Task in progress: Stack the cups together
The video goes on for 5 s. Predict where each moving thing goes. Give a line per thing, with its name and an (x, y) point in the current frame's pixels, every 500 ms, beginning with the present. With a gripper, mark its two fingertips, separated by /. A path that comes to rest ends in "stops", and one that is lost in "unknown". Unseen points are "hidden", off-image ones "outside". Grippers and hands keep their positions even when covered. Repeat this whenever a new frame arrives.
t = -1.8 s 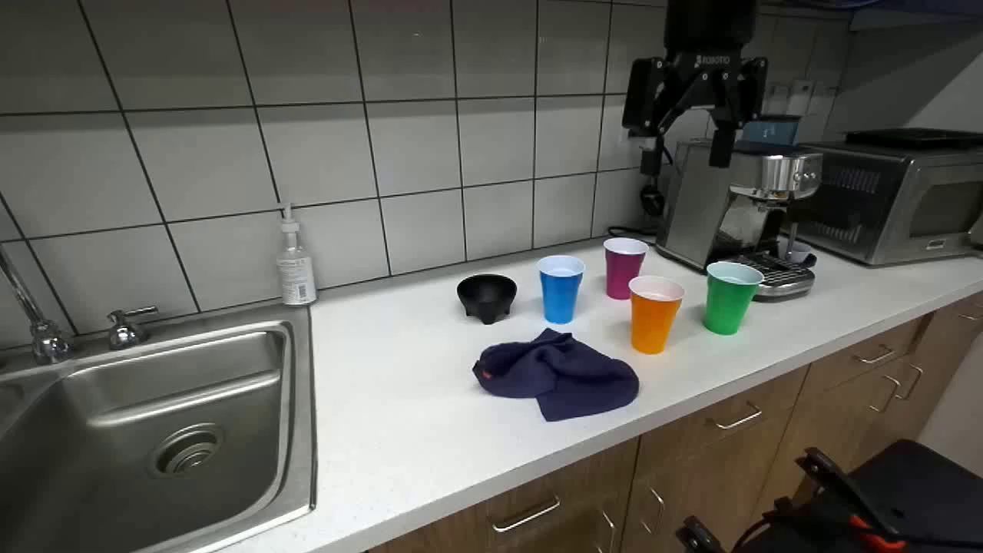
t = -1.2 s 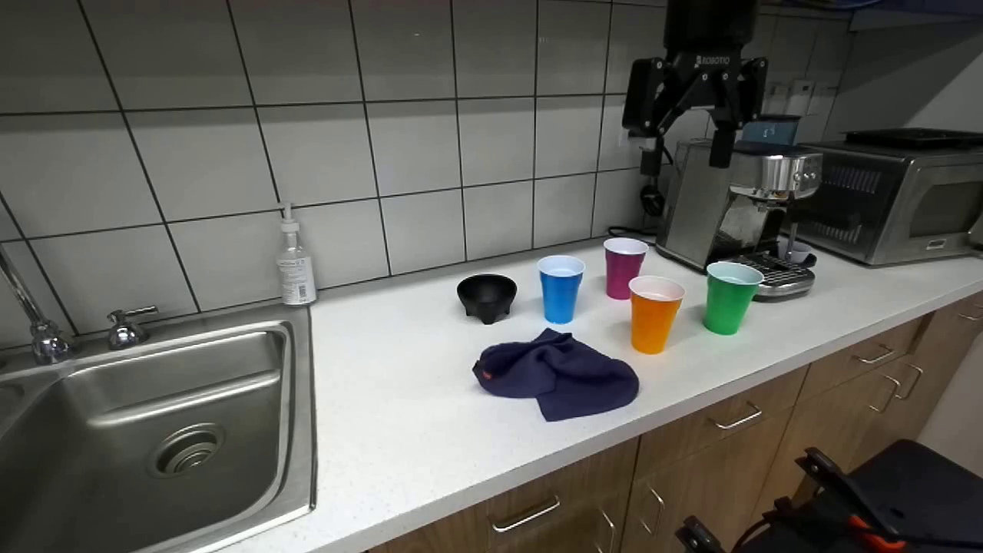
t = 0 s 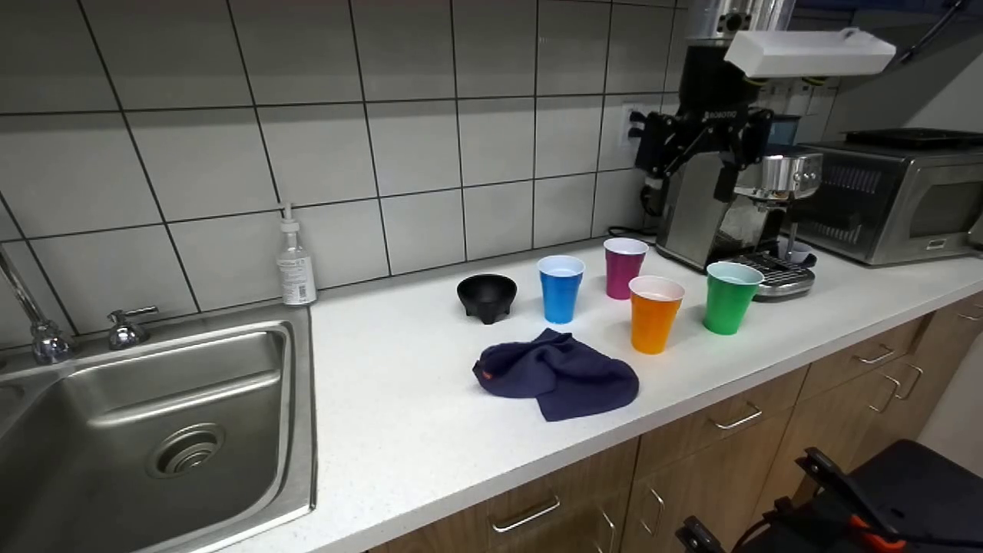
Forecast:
gripper: (718, 198)/(660, 208) (736, 210)/(679, 218) (744, 228)/(687, 233) (746, 232)/(691, 236) (740, 239)/(689, 243) (736, 256)/(687, 261) (734, 270)/(685, 274) (731, 277)/(682, 280) (720, 283)/(689, 284) (709, 283)/(706, 283) (715, 274)/(713, 275)

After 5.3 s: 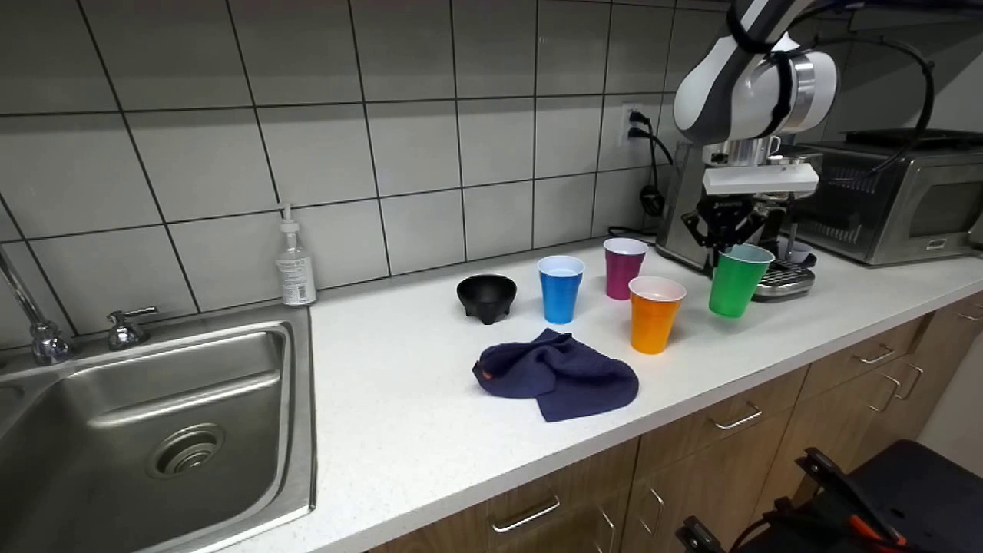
green plastic cup: (737, 280) (731, 256) (712, 239) (690, 239) (678, 250) (670, 256) (664, 267) (657, 295) (654, 309) stops
gripper: (718, 265)/(716, 265) (711, 241)/(708, 241) (689, 219)/(687, 219) (666, 222)/(663, 222) (656, 236)/(654, 236) (649, 240)/(646, 241) (645, 244)/(643, 245) (655, 245)/(633, 247) (668, 235)/(618, 240) (659, 234)/(606, 239) (663, 237)/(610, 241)

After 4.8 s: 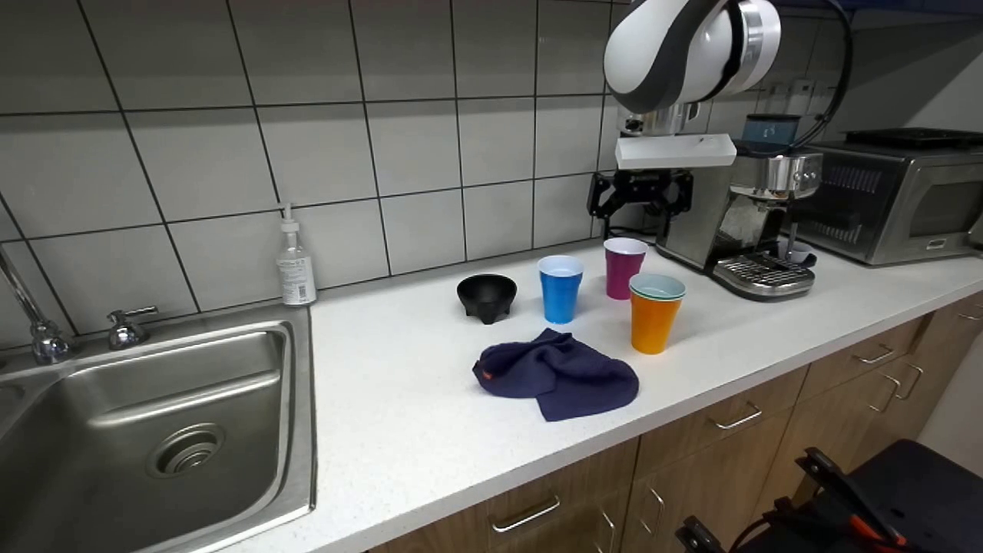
blue plastic cup: (561, 287) (561, 287) (561, 287) (561, 287) (561, 287) (561, 287) (561, 287) (566, 287) (575, 281) (583, 274) (590, 264)
gripper: (660, 235)/(607, 239) (660, 245)/(607, 249) (640, 250)/(589, 254) (627, 250)/(580, 254) (615, 255)/(570, 259) (608, 263)/(564, 267) (601, 272)/(570, 275) (592, 277)/(587, 278) (589, 271)/(587, 271) (603, 265)/(601, 265) (614, 251)/(611, 251)

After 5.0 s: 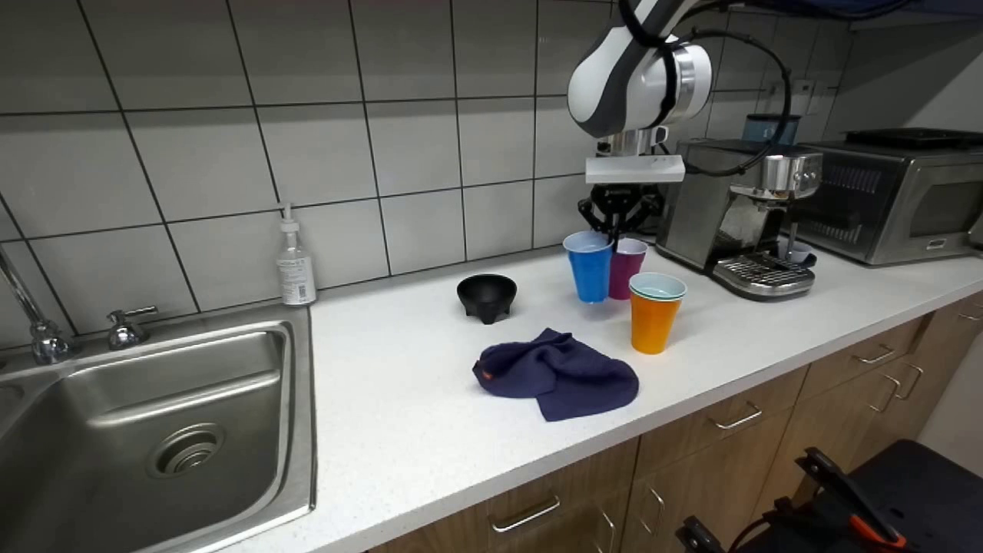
blue plastic cup: (590, 264) (587, 254) (581, 249) (582, 242) (598, 228) (614, 224) (632, 229) (646, 236) (652, 243) (659, 249) (665, 257)
gripper: (614, 251)/(611, 251) (613, 241)/(611, 241) (605, 237)/(603, 237) (606, 229)/(604, 229) (623, 215)/(620, 215) (642, 212)/(640, 211) (660, 215)/(658, 214) (676, 224)/(673, 224) (682, 231)/(679, 231) (688, 233)/(685, 233) (695, 241)/(692, 241)

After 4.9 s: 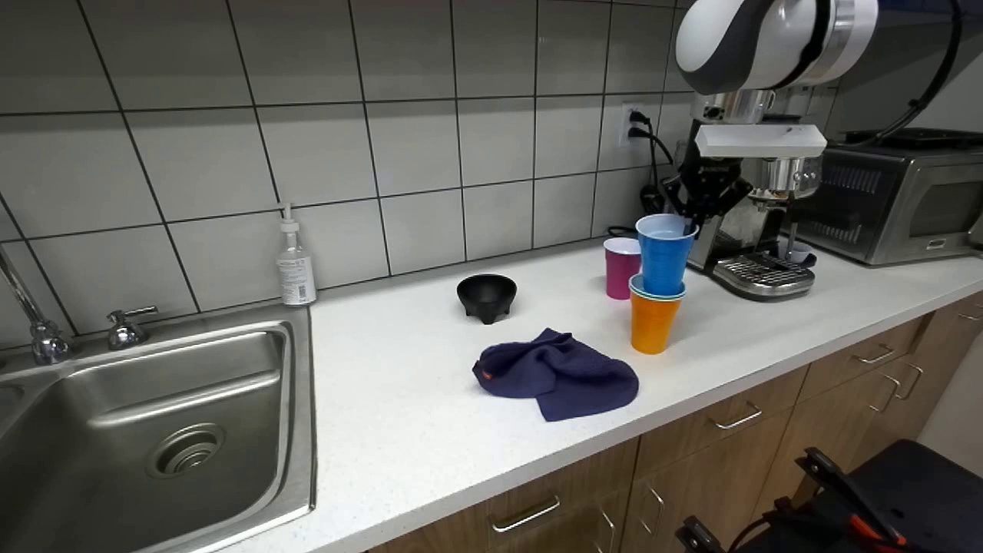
blue plastic cup: (664, 253) (667, 268) (650, 303) stops
gripper: (693, 238)/(690, 238) (699, 249)/(694, 250) (719, 249)/(682, 251) (721, 244)/(666, 245) (686, 246)/(635, 249) (658, 240)/(612, 243) (642, 240)/(599, 243) (628, 246)/(588, 250) (618, 258)/(590, 262) (606, 259)/(601, 260) (601, 255)/(600, 255)

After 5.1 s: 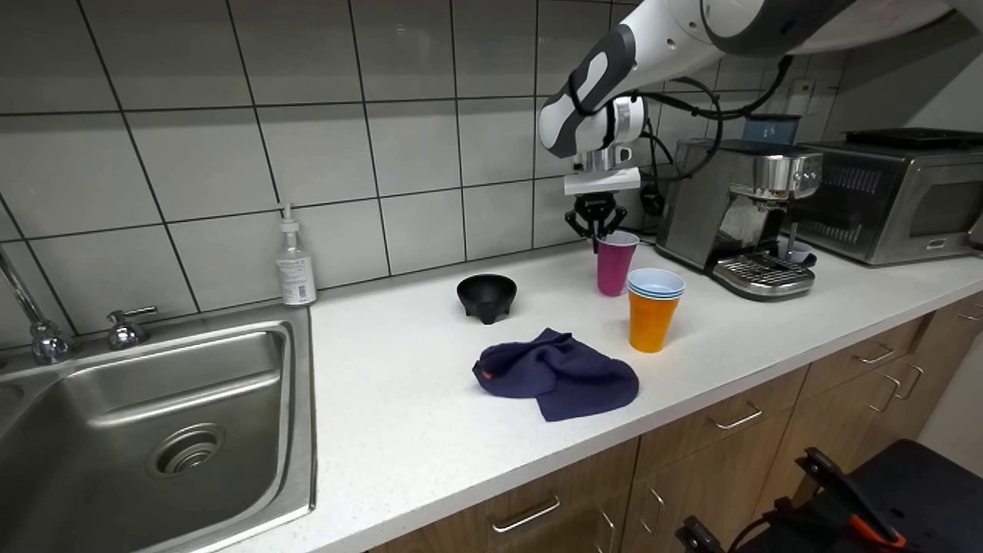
purple plastic cup: (614, 261) (603, 261) (591, 268) (579, 276) (573, 276) (585, 258) (603, 242) (634, 235) (662, 233) (672, 244) (675, 256)
gripper: (599, 253)/(598, 253) (586, 253)/(584, 254) (567, 263)/(565, 263) (550, 273)/(548, 273) (552, 269)/(550, 270) (562, 251)/(560, 252) (580, 230)/(578, 230) (612, 216)/(610, 217) (640, 223)/(638, 224) (650, 234)/(647, 234) (652, 247)/(650, 247)

